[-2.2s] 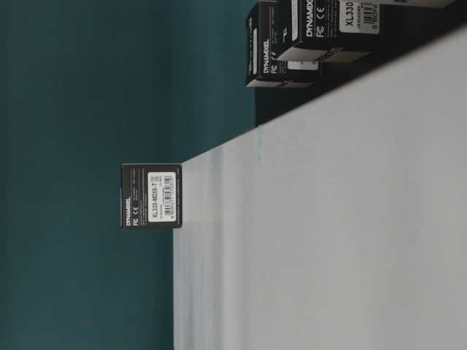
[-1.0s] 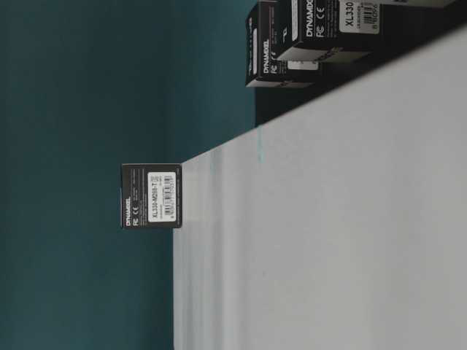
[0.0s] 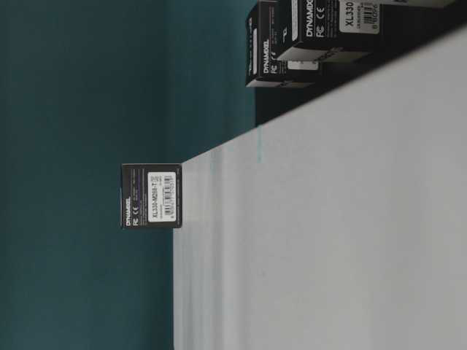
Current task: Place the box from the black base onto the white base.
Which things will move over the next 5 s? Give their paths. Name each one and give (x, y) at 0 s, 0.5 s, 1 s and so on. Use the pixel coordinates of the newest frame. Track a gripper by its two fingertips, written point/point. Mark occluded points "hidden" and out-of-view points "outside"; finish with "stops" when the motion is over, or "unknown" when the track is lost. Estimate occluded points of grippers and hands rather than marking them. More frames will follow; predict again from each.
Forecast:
black Dynamixel box: (283, 44) (283, 44) (283, 44) (283, 44) (283, 44) (283, 44) (282, 44) (283, 43) (283, 37) (271, 40) (208, 55)
black robot gripper: outside (285, 0)/(269, 3) (289, 11)/(270, 19) (295, 20)/(273, 34) (301, 23)/(275, 42) (306, 26)/(277, 49) (308, 23)/(279, 48) (304, 32)/(279, 46) (301, 25)/(282, 38) (288, 25)/(271, 38) (225, 40)/(211, 52)

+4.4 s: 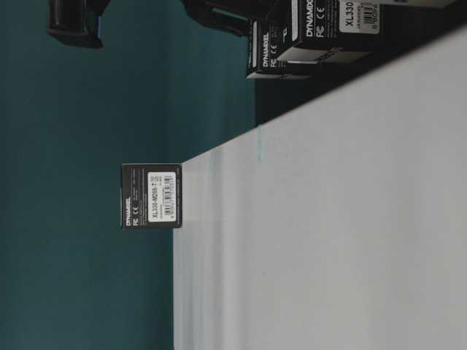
black Dynamixel box: (283, 37) (220, 52) (158, 67) (115, 124) (118, 172) (137, 192) (149, 204) (152, 204) stops
black robot gripper: (301, 22)/(282, 35) (237, 37)/(223, 49) (174, 52)/(164, 64) (132, 111)/(125, 116) (132, 162)/(128, 155) (151, 182)/(146, 173) (165, 194)/(159, 184) (169, 194)/(162, 184) (175, 195)/(166, 183) (156, 199)/(147, 179) (79, 160)/(94, 151)

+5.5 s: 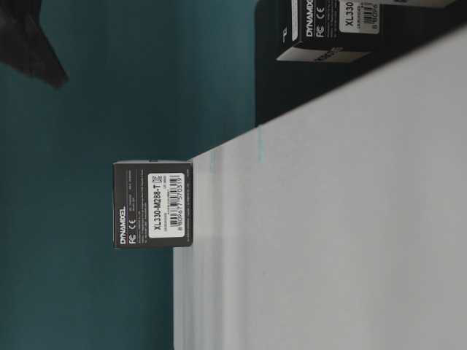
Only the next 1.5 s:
black robot gripper: (60, 87)/(69, 79) (61, 35)/(71, 27) outside outside

